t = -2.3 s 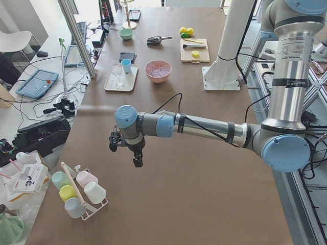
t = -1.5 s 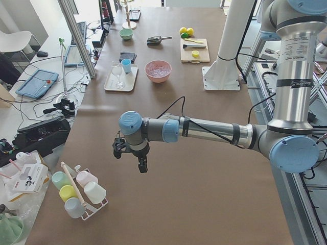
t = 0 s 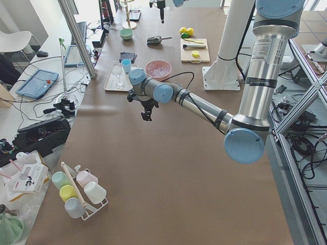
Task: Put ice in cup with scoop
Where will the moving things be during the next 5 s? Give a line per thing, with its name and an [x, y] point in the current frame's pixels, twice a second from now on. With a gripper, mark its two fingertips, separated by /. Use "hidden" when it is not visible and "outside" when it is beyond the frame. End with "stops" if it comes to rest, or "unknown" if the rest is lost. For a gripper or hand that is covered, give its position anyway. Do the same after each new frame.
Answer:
metal scoop: [156, 40] [156, 40] [156, 40] [156, 40] [156, 40] [156, 40] [156, 40] [156, 39] [154, 34] [152, 30] [152, 27]
robot's left gripper: [150, 121]/[157, 109] [160, 106]/[169, 96] [161, 104]/[171, 97] [162, 98]/[173, 93] [165, 90]/[176, 87] [163, 86]/[174, 84] [161, 85]/[172, 83] [160, 85]/[171, 83] [158, 86]/[169, 84] [156, 86]/[167, 84] [155, 86]/[166, 84]
robot's right gripper: [163, 23]/[164, 19] [165, 33]/[165, 28] [166, 39]/[166, 34] [168, 41]/[168, 36] [168, 41]/[169, 38] [169, 41]/[169, 38] [169, 41]/[169, 39] [169, 41]/[169, 39] [170, 38]/[170, 37] [167, 30]/[166, 28] [163, 25]/[162, 24]

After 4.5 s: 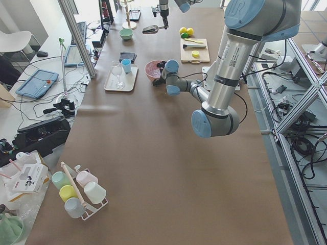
metal scoop: [152, 30] [152, 26] [151, 23] [152, 24] [156, 32] [160, 40] [161, 43] [163, 47] [165, 50] [167, 52] [167, 53]
robot's left gripper: [156, 86]/[167, 84] [155, 86]/[166, 84] [156, 86]/[167, 84] [156, 86]/[167, 84] [156, 86]/[167, 84] [158, 87]/[169, 85] [160, 88]/[171, 86] [161, 90]/[172, 88] [162, 94]/[173, 92] stops
robot's right gripper: [166, 29]/[166, 28] [163, 25]/[162, 23] [162, 17]/[161, 16] [162, 12]/[160, 11] [163, 20]/[160, 19] [168, 27]/[165, 27] [172, 31]/[170, 30] [170, 31]/[168, 31] [170, 33]/[167, 32] [172, 34]/[170, 34] [173, 34]/[170, 34]

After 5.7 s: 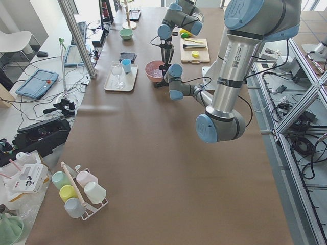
metal scoop: [167, 54] [165, 56] [163, 58] [162, 60] [161, 62] [160, 63] stops
robot's right gripper: [172, 34]/[169, 34] [170, 35]/[167, 35] [168, 36]/[165, 36] [167, 37]/[164, 37] [166, 40]/[164, 40] [166, 44]/[163, 43] [166, 45]/[163, 45] [166, 48]/[163, 47] [165, 49]/[163, 49] stops

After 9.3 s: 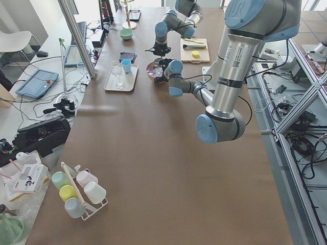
metal scoop: [158, 67] [156, 64] [154, 61] [151, 57] [148, 52] [145, 47] [142, 45] [139, 46] [136, 47] stops
robot's left gripper: [157, 83]/[168, 81] [157, 82]/[168, 80] [157, 82]/[168, 80] [157, 82]/[169, 80] [159, 82]/[170, 80] [160, 83]/[171, 81] [162, 84]/[173, 82] [162, 86]/[173, 84] [160, 90]/[171, 86] [159, 97]/[170, 91] [156, 112]/[166, 103]
robot's right gripper: [164, 55]/[162, 54] [163, 54]/[160, 53] [161, 52]/[158, 51] [160, 49]/[158, 49] [161, 45]/[159, 45] [159, 44]/[157, 43] [156, 45]/[155, 44] [156, 45]/[155, 44] [151, 46]/[150, 45] [152, 44]/[151, 43] [153, 40]/[152, 39]

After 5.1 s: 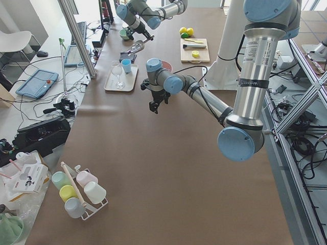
robot's left gripper: [156, 114]/[166, 105] [159, 139]/[165, 127] [163, 162]/[165, 147] [162, 181]/[163, 164] [161, 204]/[164, 184] [160, 215]/[163, 194] stops

